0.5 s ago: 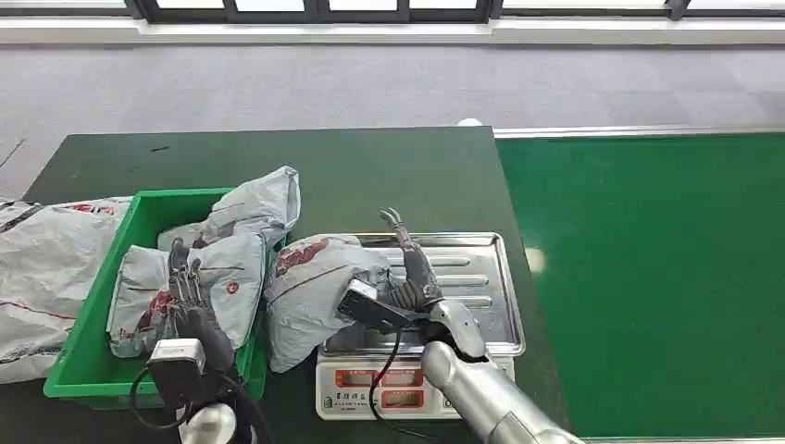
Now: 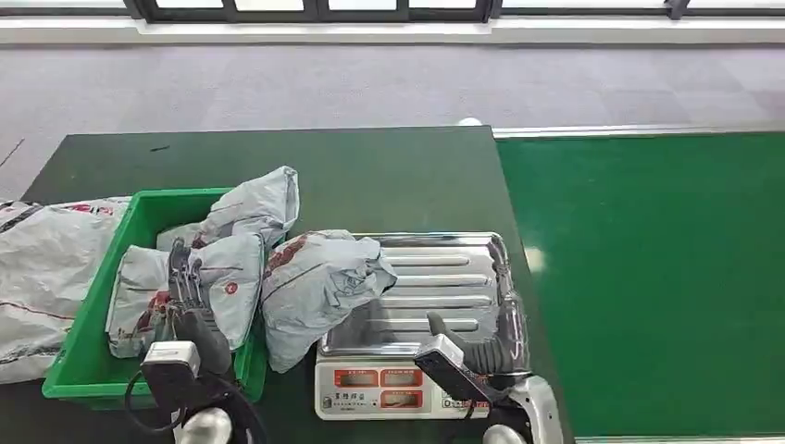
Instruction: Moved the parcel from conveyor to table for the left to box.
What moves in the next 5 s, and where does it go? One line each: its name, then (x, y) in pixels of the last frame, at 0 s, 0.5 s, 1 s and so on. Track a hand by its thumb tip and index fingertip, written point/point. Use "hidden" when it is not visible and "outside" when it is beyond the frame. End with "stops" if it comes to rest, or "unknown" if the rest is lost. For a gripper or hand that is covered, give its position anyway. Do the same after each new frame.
grey plastic parcel with red print: (321, 292) (335, 286) (350, 280) (353, 277) (350, 274) (288, 208) (226, 142) (113, 88) (93, 92) (118, 120) (146, 156)
left robot hand: (208, 312)/(183, 243) (296, 312)/(294, 244) (383, 312)/(406, 245) (399, 299)/(411, 265) (395, 291)/(395, 253) (314, 225)/(299, 177) (232, 160)/(203, 101) (93, 49)/(43, 15) (88, 47)/(44, 10) (133, 76)/(88, 49) (152, 120)/(106, 82)
right robot hand: (433, 316)/(494, 249) (477, 350)/(553, 275) (521, 383)/(612, 300) (558, 395)/(655, 312) (565, 395)/(660, 313) (562, 387)/(649, 307) (558, 379)/(639, 302) (538, 369)/(614, 292) (532, 368)/(606, 291) (527, 370)/(599, 291) (525, 372)/(594, 291)

